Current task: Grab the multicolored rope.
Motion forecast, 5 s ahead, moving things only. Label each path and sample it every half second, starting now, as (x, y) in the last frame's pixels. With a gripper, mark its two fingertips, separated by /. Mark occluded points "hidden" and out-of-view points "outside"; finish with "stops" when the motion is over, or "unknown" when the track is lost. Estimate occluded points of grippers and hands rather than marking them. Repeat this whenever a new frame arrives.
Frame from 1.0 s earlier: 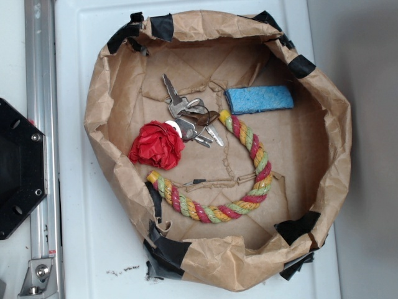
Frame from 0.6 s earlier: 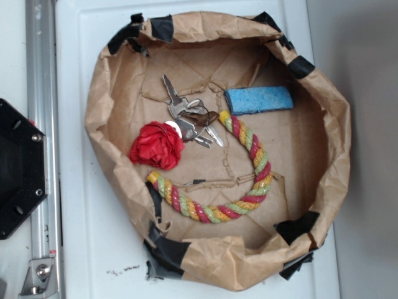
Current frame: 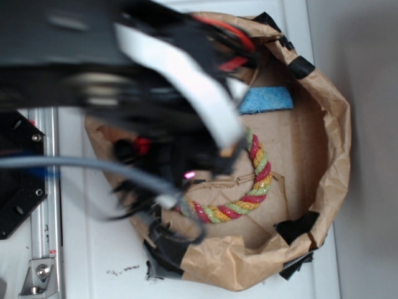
black robot gripper: (155, 187)/(193, 146) (243, 163)/(280, 131) (227, 164)/(264, 133) (217, 164)/(254, 133) (227, 159)/(264, 131) (237, 161)/(272, 136) (239, 162)/(274, 140) (239, 163)/(274, 143) (239, 163)/(274, 145) (247, 157)/(265, 148) (252, 161)/(266, 153)

